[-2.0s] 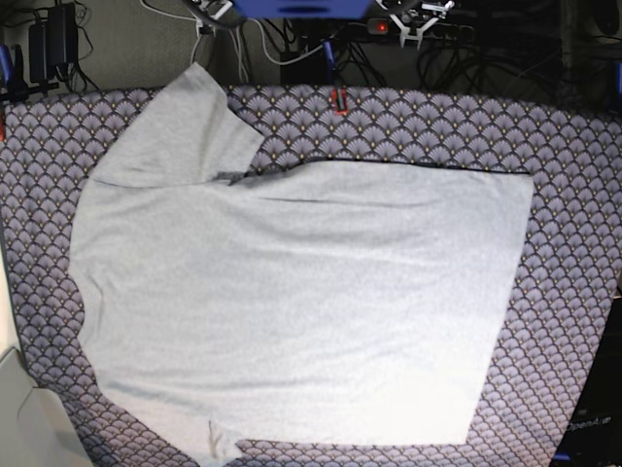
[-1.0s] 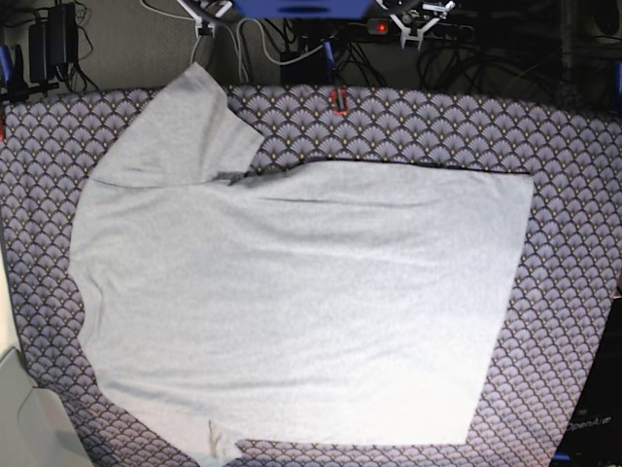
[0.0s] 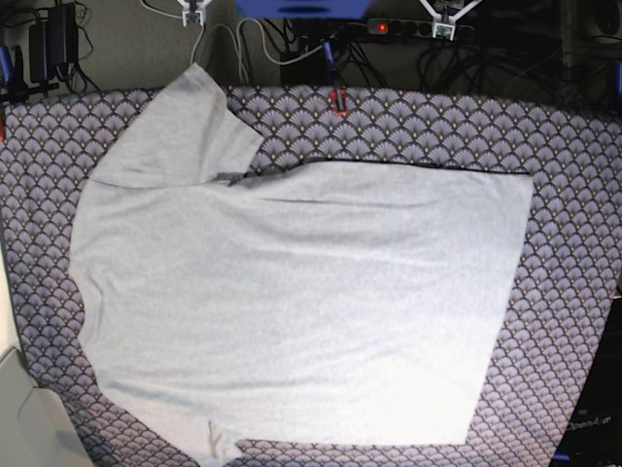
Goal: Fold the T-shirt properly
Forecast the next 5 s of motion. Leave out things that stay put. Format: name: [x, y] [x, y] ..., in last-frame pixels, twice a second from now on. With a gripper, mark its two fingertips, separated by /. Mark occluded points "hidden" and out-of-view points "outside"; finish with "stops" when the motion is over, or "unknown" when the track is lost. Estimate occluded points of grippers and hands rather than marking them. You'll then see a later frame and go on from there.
robot's left gripper: [430, 0]/outside [425, 35]/[425, 35] [460, 67]/[460, 67] [474, 90]/[474, 90] [476, 91]/[476, 91] [485, 98]/[462, 95] [485, 103]/[462, 101] [485, 102]/[462, 100] [485, 103]/[462, 100] [486, 116]/[463, 114] [538, 171]/[518, 176]
robot's right gripper: outside [178, 21]/[176, 21] [154, 53]/[152, 53] [135, 98]/[132, 98] [135, 129]/[112, 134] [127, 108]/[107, 109] [150, 117]/[130, 119] [155, 126]/[137, 126] [164, 125]/[148, 124] [158, 121]/[156, 121] [157, 121]/[155, 121]

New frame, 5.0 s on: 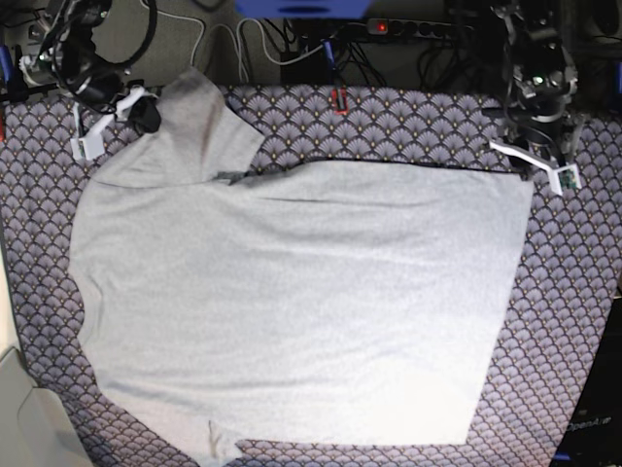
light grey T-shirt: [282, 290] [282, 290] [282, 290] [282, 290] [282, 290] [282, 288] [284, 285] [286, 281] [291, 266] stops
robot's left gripper: [538, 171]/[518, 176] [540, 179]/[522, 186] [549, 174]/[535, 183] [551, 184]/[536, 193] [539, 184]/[525, 194] [523, 188]/[509, 198] [517, 189]/[516, 190] [525, 173]/[523, 174] [539, 158]/[537, 159] [544, 159]/[543, 160] [546, 165]/[545, 166]
robot's right gripper: [157, 121]/[155, 121] [157, 121]/[155, 121] [157, 121]/[155, 121] [157, 121]/[155, 121] [157, 121]/[155, 121] [157, 120]/[155, 120] [157, 120]/[155, 120] [145, 114]/[143, 115] [133, 100]/[131, 100] [124, 110]/[122, 110] [107, 124]/[105, 125]

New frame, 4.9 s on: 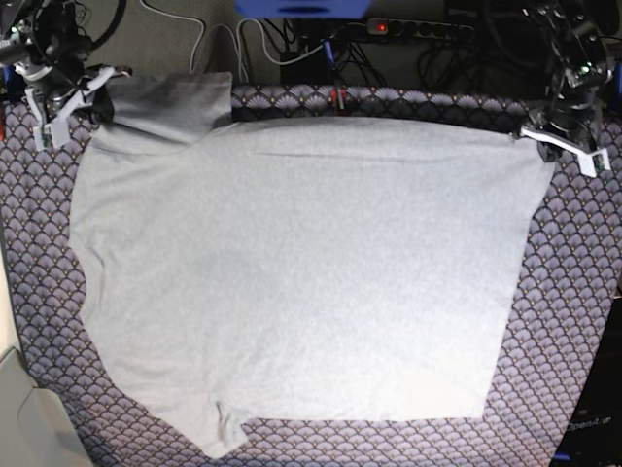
light grey T-shirt: [292, 262] [289, 284] [287, 305] [287, 316] [287, 318] stops
robot's left gripper: [546, 159]/[544, 159] [547, 205]/[545, 205] [527, 259]/[525, 259] [534, 287]/[532, 287] [514, 290]/[512, 290] [522, 297]/[520, 297] [518, 296]/[516, 296] [511, 316]/[509, 316] [526, 307]/[495, 307] [551, 268]/[521, 272] [548, 257]/[517, 261]
robot's right gripper: [108, 118]/[106, 118] [97, 169]/[95, 170] [121, 231]/[119, 232] [127, 266]/[125, 267] [122, 292]/[120, 293] [114, 304]/[112, 305] [122, 306]/[120, 307] [122, 315]/[120, 316] [130, 312]/[112, 317] [98, 272]/[79, 274] [92, 232]/[74, 233]

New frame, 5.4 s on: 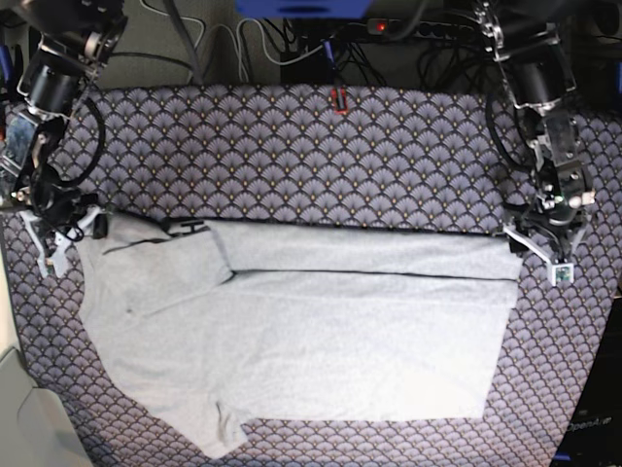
light grey T-shirt: [288, 322] [288, 322] [288, 322] [289, 320] [290, 317] [292, 311] [296, 290] [300, 269] [300, 250] [300, 237] [300, 231]
robot's left gripper: [547, 249]/[517, 253] [546, 248]/[516, 251] [535, 269]/[505, 275] [524, 262]/[495, 268] [508, 261]/[506, 261] [518, 241]/[516, 241] [531, 214]/[529, 214] [533, 189]/[531, 189] [534, 170]/[531, 170] [538, 156]/[535, 156] [541, 147]/[538, 146]
robot's right gripper: [105, 232]/[86, 233] [98, 232]/[96, 232] [104, 228]/[102, 228] [105, 228]/[104, 228] [106, 229]/[104, 229] [101, 217]/[100, 217] [98, 192]/[96, 192] [91, 159]/[88, 159] [85, 139]/[83, 140] [84, 130]/[82, 130] [85, 124]/[83, 125]

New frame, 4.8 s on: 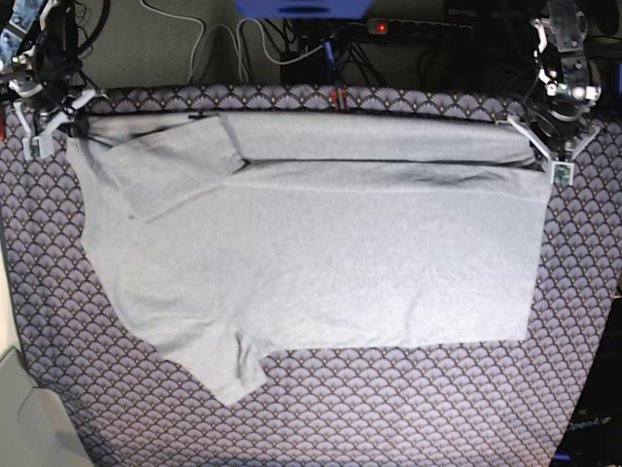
robot's left gripper: [541, 150]/[538, 150] [540, 147]/[538, 146] [547, 145]/[533, 144] [557, 147]/[530, 145] [577, 151]/[550, 152] [592, 205]/[562, 207] [574, 292]/[547, 295] [569, 276]/[542, 279] [568, 274]/[541, 277] [562, 273]/[535, 277] [558, 267]/[531, 270]
robot's right gripper: [85, 126]/[83, 126] [85, 125]/[83, 125] [87, 118]/[75, 119] [64, 113]/[46, 112] [54, 116]/[35, 115] [40, 194]/[21, 194] [75, 265]/[57, 268] [116, 318]/[99, 319] [121, 324]/[104, 324] [128, 304]/[112, 304] [121, 305]/[105, 304]

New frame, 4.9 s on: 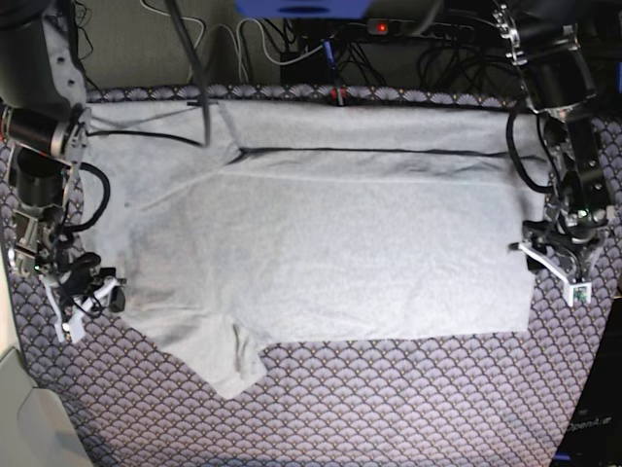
light grey T-shirt: [298, 225] [298, 225] [298, 225] [297, 225] [296, 225] [296, 225] [296, 225] [296, 225] [297, 222] [298, 207] [300, 192]
robot's left gripper: [558, 266]/[531, 269] [558, 266]/[531, 269] [558, 267]/[531, 270] [557, 287]/[530, 291] [543, 313]/[519, 321] [539, 307]/[515, 316] [535, 298]/[512, 308] [523, 300]/[515, 303] [520, 300]/[519, 300] [530, 288]/[528, 288] [547, 248]/[545, 248]
robot's right gripper: [124, 307]/[108, 307] [121, 298]/[105, 297] [117, 293]/[111, 293] [101, 295]/[100, 295] [106, 296]/[104, 296] [110, 296]/[108, 296] [110, 296]/[108, 296] [110, 294]/[108, 293] [114, 295]/[112, 295] [99, 284]/[97, 284] [76, 248]/[74, 248]

